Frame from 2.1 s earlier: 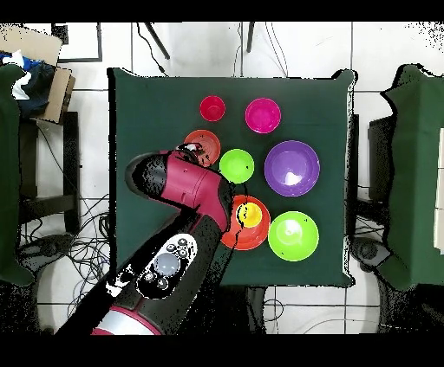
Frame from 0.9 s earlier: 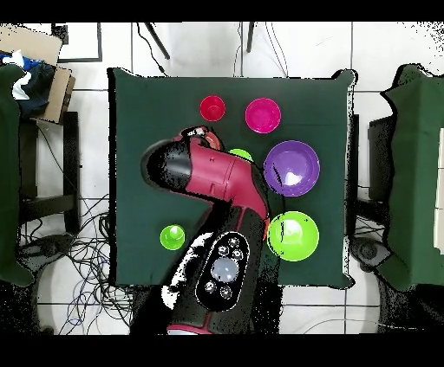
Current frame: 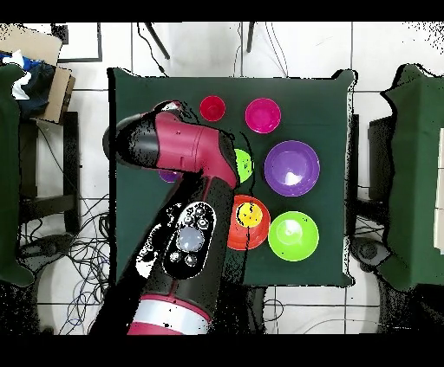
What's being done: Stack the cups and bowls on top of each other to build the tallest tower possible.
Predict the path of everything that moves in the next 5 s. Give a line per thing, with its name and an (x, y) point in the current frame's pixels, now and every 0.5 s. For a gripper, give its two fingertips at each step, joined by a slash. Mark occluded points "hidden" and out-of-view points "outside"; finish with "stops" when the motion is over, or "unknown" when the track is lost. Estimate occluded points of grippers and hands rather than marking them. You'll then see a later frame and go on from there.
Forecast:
gripper: (187, 107)/(195, 121) (189, 98)/(197, 111) (193, 98)/(201, 111) (189, 97)/(198, 110) (185, 94)/(194, 106) (190, 97)/(199, 109) (193, 100)/(202, 112) (191, 103)/(200, 114) (188, 102)/(197, 113) (192, 103)/(201, 114) (195, 107)/(204, 119)

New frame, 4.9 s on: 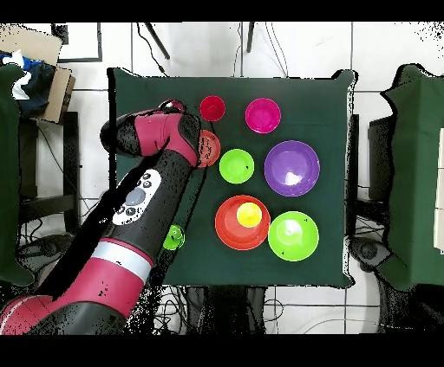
gripper: (194, 106)/(203, 117) (197, 113)/(205, 125) (195, 113)/(203, 124) (187, 115)/(195, 126) (179, 120)/(188, 131) (179, 119)/(188, 130) (181, 121)/(190, 132) (183, 123)/(191, 134) (183, 121)/(191, 132) (185, 123)/(194, 134) (189, 131)/(197, 141)

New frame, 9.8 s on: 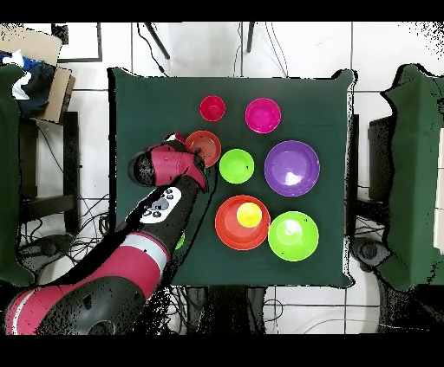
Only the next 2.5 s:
small orange bowl: (203, 149) (205, 151) (206, 152) (206, 152) (200, 159) (195, 163)
gripper: (191, 135)/(198, 145) (191, 135)/(198, 144) (194, 139)/(194, 139) (194, 140)/(194, 140) (194, 140)/(194, 140) (191, 145)/(191, 145)

